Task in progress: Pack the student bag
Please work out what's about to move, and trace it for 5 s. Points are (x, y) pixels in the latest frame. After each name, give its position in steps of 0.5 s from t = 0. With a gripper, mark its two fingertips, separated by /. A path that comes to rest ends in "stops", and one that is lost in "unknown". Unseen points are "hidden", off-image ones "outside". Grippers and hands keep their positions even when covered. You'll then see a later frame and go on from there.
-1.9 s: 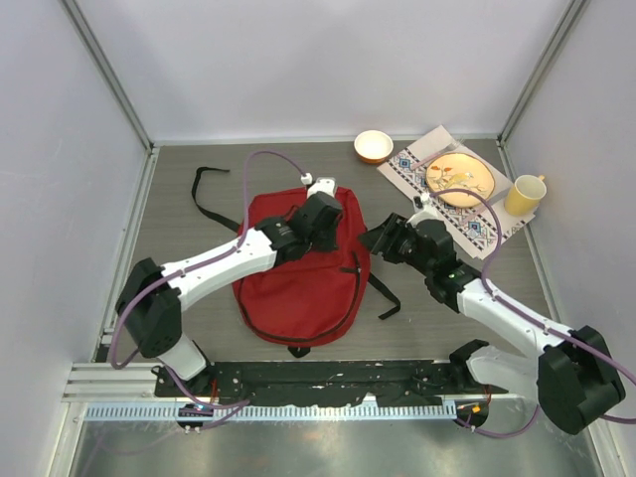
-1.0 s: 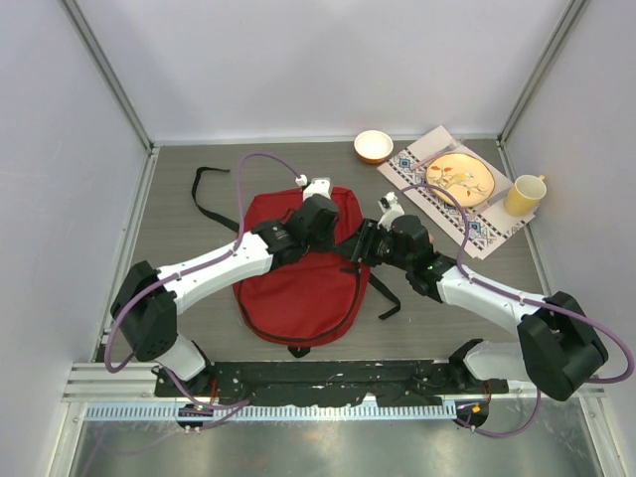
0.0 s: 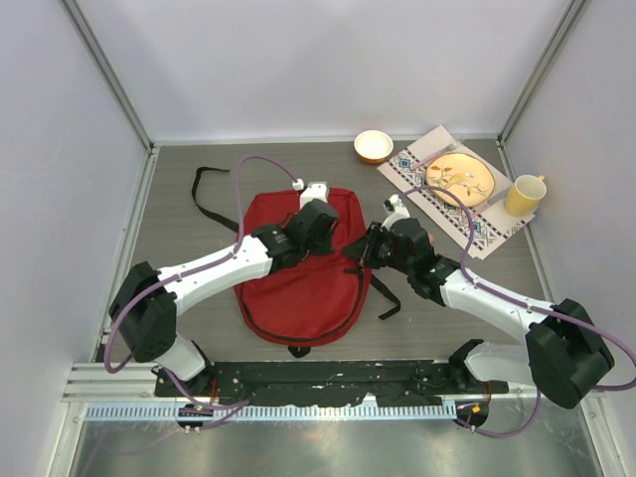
tan leather wallet: (410, 243) hidden hidden hidden (410, 243) (410, 243) (410, 243) (410, 243) (405, 243) (393, 248) (386, 252)
robot's left gripper: (326, 240)/(326, 240) (263, 245)/(263, 245) (242, 257)/(254, 253) (232, 271)/(259, 261) (228, 271)/(261, 258) (228, 271)/(261, 256) (229, 270)/(261, 256) (230, 273)/(262, 259) (232, 274)/(264, 261) stops
robot's right gripper: (346, 250)/(346, 250) (353, 252)/(354, 252) (355, 252)/(355, 252) (353, 250)/(360, 252) (353, 238)/(366, 241) (391, 221)/(412, 234) (424, 226)/(444, 244) (417, 232)/(436, 250) (407, 226)/(417, 235) (388, 228)/(403, 236) (387, 241)/(403, 249)

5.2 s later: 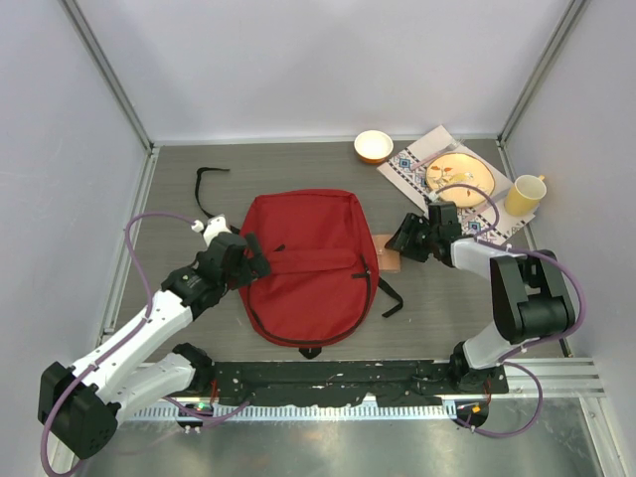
tan leather wallet: (385, 252) (383, 254) (383, 253) (400, 234) (375, 215) (343, 220) (338, 221) (338, 222) (336, 228) (340, 230) (345, 229)
robot's left gripper: (235, 276)/(267, 263) (236, 276)/(268, 263) (236, 276)/(268, 263) (236, 269)/(267, 255) (274, 236)/(299, 226) (311, 219)/(329, 210) (325, 216)/(332, 212) (330, 214)/(331, 214) (329, 220)/(330, 220) (333, 222)/(334, 221) (305, 225)/(326, 219)
robot's right gripper: (386, 247)/(399, 253) (387, 256)/(395, 261) (390, 256)/(390, 257) (413, 242)/(413, 242) (385, 220)/(385, 220) (356, 223)/(356, 223) (352, 223)/(352, 223) (350, 223)/(352, 224) (347, 226)/(356, 229) (345, 229)/(347, 230) (353, 227)/(354, 227)

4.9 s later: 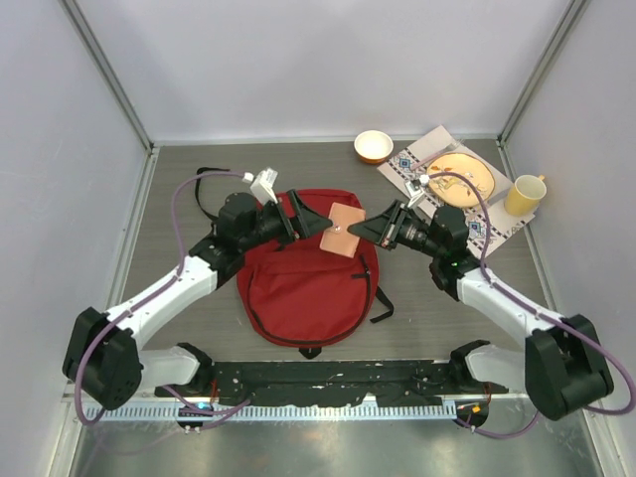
tan leather wallet: (343, 230) (366, 229) (369, 230) (367, 231) (365, 232) (365, 232) (365, 233) (360, 238) (329, 257) (317, 258) (320, 254)
robot's left gripper: (311, 226)/(330, 220) (277, 221)/(307, 226) (275, 239)/(302, 252) (278, 248)/(305, 265) (281, 244)/(307, 257) (282, 237)/(299, 245) (289, 237)/(295, 240) (294, 234)/(295, 234) (305, 228)/(305, 228) stops
robot's right gripper: (350, 228)/(351, 228) (373, 229)/(375, 230) (374, 230)/(375, 231) (371, 232)/(373, 233) (370, 231)/(371, 232) (370, 233)/(372, 234) (370, 233)/(371, 234) (366, 237)/(367, 238) (335, 255)/(336, 256) (322, 257)/(323, 259) (327, 252)/(327, 254)

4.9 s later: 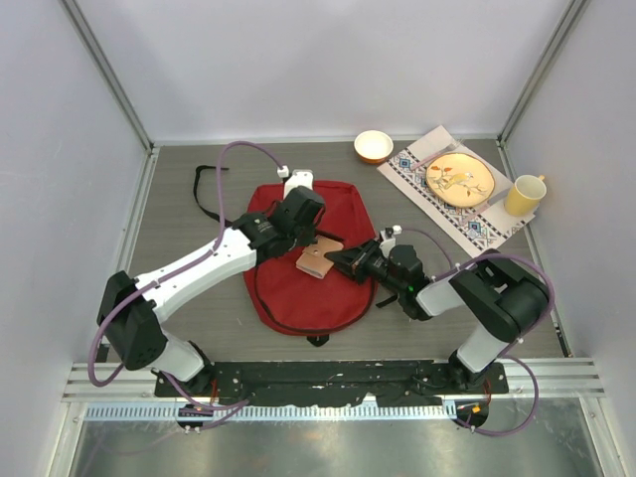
red backpack: (311, 257) (314, 255) (321, 252) (324, 251) stops
tan leather wallet: (319, 256) (323, 237) (320, 225) hidden hidden hidden hidden hidden hidden hidden hidden
robot's left gripper: (308, 231)/(308, 231) (314, 233)/(314, 233) (317, 229)/(320, 229) (285, 226)/(301, 224) (276, 236)/(297, 232) (271, 239)/(293, 235) (269, 243)/(291, 239) (256, 252)/(285, 242) (265, 245)/(285, 228) (272, 238)/(289, 219) (276, 242)/(287, 226)
robot's right gripper: (326, 255)/(327, 257) (336, 230)/(336, 232) (333, 221)/(334, 222) (322, 216)/(323, 218) (317, 206)/(321, 214) (327, 222)/(332, 228) (323, 220)/(324, 221) (339, 236)/(344, 240) (361, 241)/(369, 244) (348, 232)/(366, 235) (333, 239)/(351, 240)

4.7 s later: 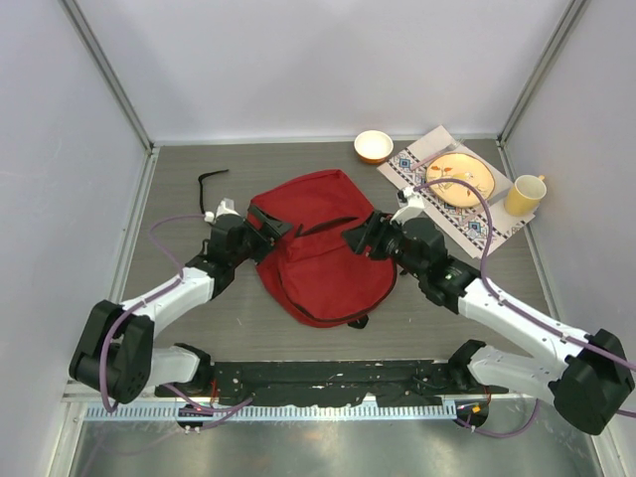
robot's left gripper: (274, 243)/(289, 225) (277, 239)/(284, 230) (279, 237)/(281, 234) (280, 236)/(281, 235) (281, 235)/(282, 234) (282, 235)/(282, 234) (282, 235)/(283, 234) (282, 235)/(282, 235) (279, 234)/(279, 234) (280, 235)/(280, 235) (284, 245)/(292, 231)
robot's right gripper: (342, 234)/(360, 236) (321, 234)/(337, 233) (302, 229)/(317, 229) (297, 232)/(311, 232) (296, 235)/(310, 235) (289, 233)/(302, 233) (285, 235)/(295, 236) (293, 235)/(293, 235) (305, 229)/(305, 229) (314, 228)/(314, 228) (313, 228)/(313, 228)

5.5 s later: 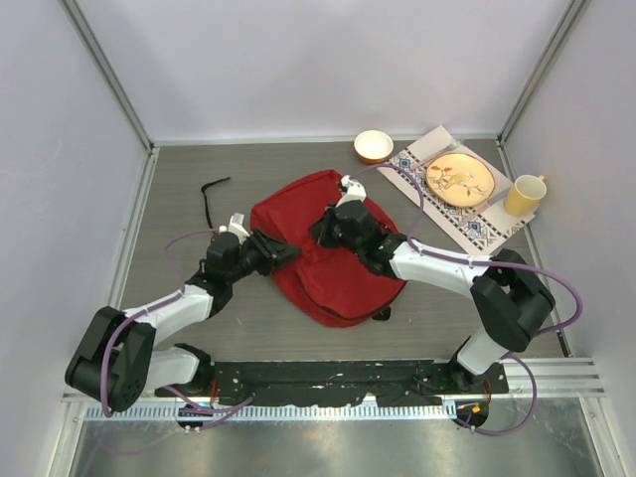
red backpack: (328, 247) (328, 247) (327, 247) (327, 247) (327, 247) (327, 247) (326, 248) (320, 252) (307, 260) stops
robot's left gripper: (296, 252)/(298, 248) (295, 250)/(295, 250) (261, 247)/(264, 241) (287, 256)/(300, 242) (294, 251)/(312, 241) (296, 252)/(312, 246) (302, 249)/(303, 249) (278, 252)/(278, 251) (259, 251)/(260, 251) (253, 256)/(271, 248) (229, 262)/(260, 248)
robot's right gripper: (312, 229)/(312, 229) (314, 230)/(314, 230) (316, 227)/(317, 227) (316, 227)/(316, 227) (316, 228)/(317, 228) (316, 228)/(316, 228) (315, 228)/(315, 228) (333, 219)/(333, 219) (352, 225)/(352, 225) (362, 229)/(363, 229) (388, 216)/(412, 226)

